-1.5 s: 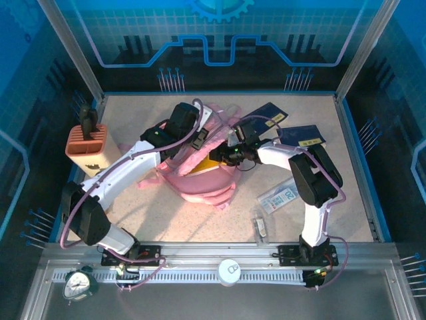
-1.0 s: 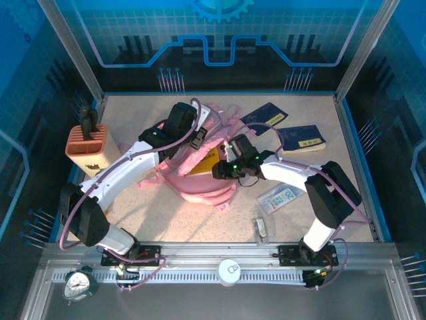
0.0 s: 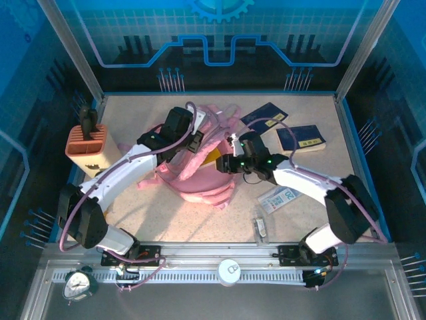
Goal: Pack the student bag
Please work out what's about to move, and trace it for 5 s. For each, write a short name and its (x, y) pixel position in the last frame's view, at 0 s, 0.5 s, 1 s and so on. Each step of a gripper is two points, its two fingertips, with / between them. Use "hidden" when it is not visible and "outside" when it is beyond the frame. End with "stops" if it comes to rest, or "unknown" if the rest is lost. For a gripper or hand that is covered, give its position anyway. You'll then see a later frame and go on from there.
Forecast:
pink backpack: (192, 155) (188, 154) (184, 153) stops
navy book with yellow label: (301, 139) (301, 139) (301, 139) (300, 139) (297, 141) (291, 146) (286, 153) (282, 159) (272, 167) (262, 172) (262, 172)
clear plastic ruler set pouch: (285, 193) (285, 193) (285, 193) (285, 193) (285, 193) (285, 194) (286, 194) (286, 195) (287, 198) (289, 201) (289, 201)
robot's left gripper: (196, 133)/(197, 133) (193, 149)/(199, 151) (207, 164)/(219, 165) (220, 170)/(233, 171) (223, 168)/(236, 167) (219, 165)/(233, 165) (217, 168)/(231, 167) (219, 170)/(233, 169) (218, 169)/(233, 169) (225, 170)/(238, 169) (248, 184)/(256, 183)
robot's right gripper: (217, 164)/(223, 163) (247, 165)/(260, 167) (260, 141)/(275, 148) (268, 126)/(284, 137) (266, 125)/(281, 136) (256, 146)/(272, 155) (261, 158)/(277, 164) (257, 150)/(274, 157) (242, 165)/(258, 169) (249, 166)/(264, 169) (270, 173)/(284, 180)

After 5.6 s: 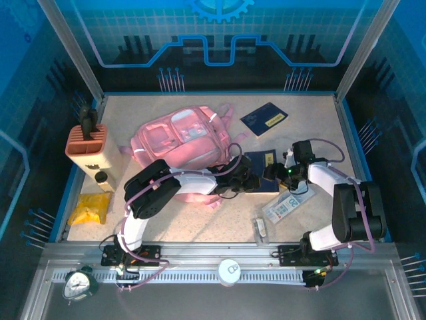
navy book with yellow label: (262, 172) (260, 172) (260, 171) (261, 167) (262, 163) (257, 157) (241, 147) (239, 146) (236, 146) stops
robot's left gripper: (252, 185)/(257, 184) (252, 185)/(253, 185) (252, 185)/(252, 185) (252, 185)/(252, 185) (239, 178)/(248, 176) (216, 162)/(228, 153) (220, 150)/(227, 139) (225, 147)/(228, 141) (223, 143)/(223, 142) stops
robot's right gripper: (265, 177)/(278, 183) (264, 175)/(275, 180) (266, 177)/(273, 180) (270, 179)/(272, 180) (272, 175)/(272, 175) (267, 152)/(267, 152) (251, 149)/(252, 149) (249, 153)/(249, 153) (248, 155)/(252, 158) (239, 156)/(245, 165) (241, 153)/(242, 156)

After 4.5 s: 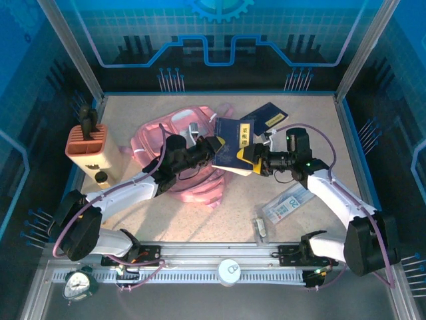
navy book with yellow label: (234, 145) (235, 147) (238, 151) (251, 160) (257, 165) (257, 166) (247, 168) (220, 166) (188, 156) stops
robot's left gripper: (223, 143)/(224, 141) (221, 143)/(222, 142) (219, 153)/(224, 150) (203, 166)/(215, 166) (207, 168)/(218, 173) (214, 171)/(215, 172) (207, 155)/(207, 155) (195, 134)/(195, 134) (192, 128)/(192, 128) stops
robot's right gripper: (238, 155)/(245, 165) (241, 153)/(242, 156) (247, 160)/(248, 161) (262, 170)/(263, 171) (265, 173)/(266, 174) (265, 174)/(266, 175) (263, 175)/(264, 175) (226, 176)/(228, 177) (196, 158)/(201, 160) (198, 166)/(208, 165) (191, 178)/(198, 176)

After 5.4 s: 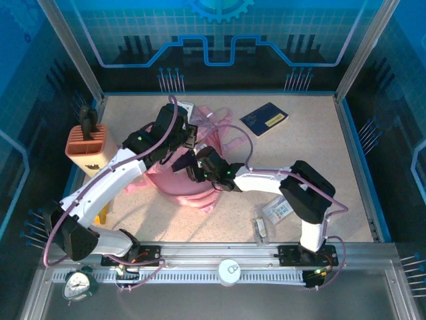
navy book with yellow label: (264, 119) (264, 119) (264, 119) (264, 119) (264, 122) (262, 134) (261, 149) (261, 150) stops
robot's left gripper: (191, 129)/(191, 129) (191, 144)/(192, 144) (192, 165)/(198, 165) (181, 168)/(193, 168) (166, 173)/(183, 171) (163, 169)/(182, 166) (174, 166)/(192, 163) (187, 161)/(204, 157) (198, 164)/(215, 161) (215, 170)/(228, 167) (240, 169)/(251, 166)
robot's right gripper: (190, 169)/(198, 166) (215, 159)/(227, 155) (233, 140)/(245, 141) (237, 123)/(247, 126) (246, 126)/(256, 131) (253, 146)/(263, 150) (251, 157)/(263, 162) (240, 153)/(250, 156) (246, 172)/(256, 175) (261, 165)/(272, 170) (271, 158)/(282, 165)

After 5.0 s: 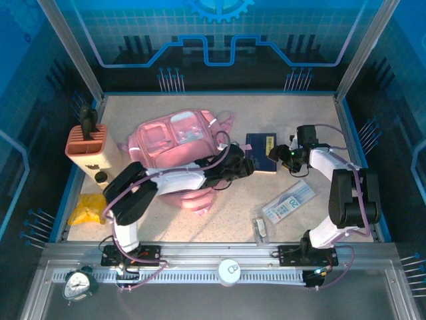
navy book with yellow label: (261, 153) (261, 153) (260, 152) (260, 152) (260, 151) (262, 150) (252, 147) (238, 145) (220, 150) (208, 146) (212, 149)
robot's left gripper: (240, 169)/(250, 167) (247, 169)/(253, 167) (248, 169)/(251, 168) (248, 169)/(251, 168) (248, 169)/(251, 168) (245, 167)/(253, 166) (221, 153)/(236, 148) (198, 155)/(210, 142) (203, 150)/(210, 136) (199, 143)/(201, 139) (202, 141)/(202, 140)
robot's right gripper: (271, 157)/(282, 165) (269, 160)/(279, 167) (266, 160)/(275, 166) (268, 157)/(275, 161) (271, 160)/(274, 162) (272, 157)/(273, 157) (271, 149)/(271, 149) (247, 146)/(248, 146) (229, 151)/(229, 151) (229, 154)/(229, 154) (229, 153)/(238, 158)

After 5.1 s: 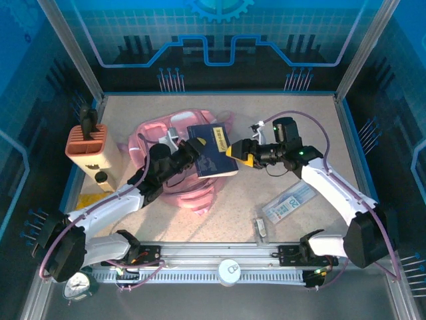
navy book with yellow label: (212, 150) (216, 148) (218, 149) (239, 150) (251, 152) (252, 157) (245, 169) (209, 175) (195, 160) stops
robot's left gripper: (204, 142)/(204, 141) (208, 139)/(208, 138) (205, 141)/(206, 140) (202, 156)/(213, 155) (206, 176)/(217, 180) (210, 176)/(210, 176) (206, 153)/(206, 153) (202, 131)/(202, 131) stops
robot's right gripper: (228, 153)/(238, 159) (222, 153)/(227, 159) (226, 157)/(227, 157) (250, 150)/(251, 151) (260, 159)/(261, 160) (261, 163)/(262, 164) (254, 174)/(255, 175) (220, 179)/(221, 179) (204, 161)/(209, 163) (211, 172)/(216, 172) (201, 165)/(203, 165)

